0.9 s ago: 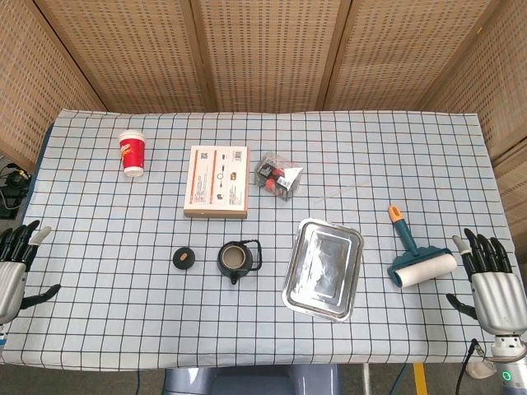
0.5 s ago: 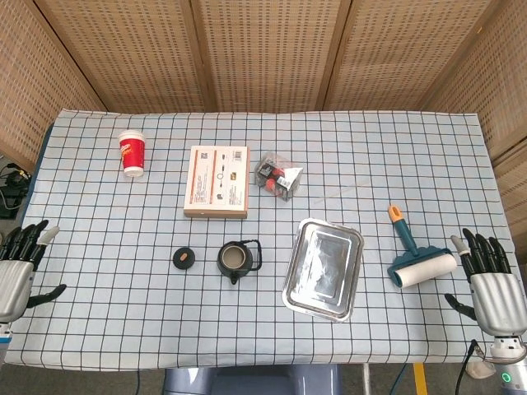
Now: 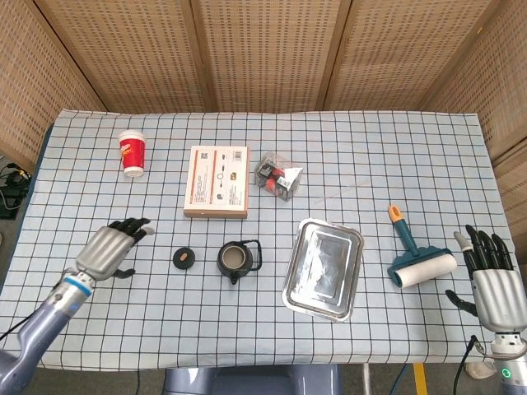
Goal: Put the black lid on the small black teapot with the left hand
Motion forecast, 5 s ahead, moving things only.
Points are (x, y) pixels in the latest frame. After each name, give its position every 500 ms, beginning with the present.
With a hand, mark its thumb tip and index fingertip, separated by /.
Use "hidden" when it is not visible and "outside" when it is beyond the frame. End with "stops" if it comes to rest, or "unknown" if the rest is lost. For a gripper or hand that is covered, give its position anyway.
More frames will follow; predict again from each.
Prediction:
black teapot lid: (184, 258) (184, 258) (183, 258) (182, 256) (201, 247) (229, 255) (236, 258) stops
left robot hand: (134, 271)/(154, 231) (163, 272)/(184, 241) (179, 273)/(197, 248) (180, 268)/(197, 246) (197, 260)/(215, 239) (224, 268)/(243, 244) (231, 271)/(251, 247) (238, 270)/(263, 235) (228, 271)/(242, 252) (225, 272)/(236, 255) (224, 271)/(236, 252)
right robot hand: (447, 291)/(456, 233) (448, 290)/(457, 232) (450, 289)/(459, 231) (452, 288)/(462, 230) (452, 288)/(463, 230) (453, 288)/(465, 230) (454, 287)/(467, 229) stops

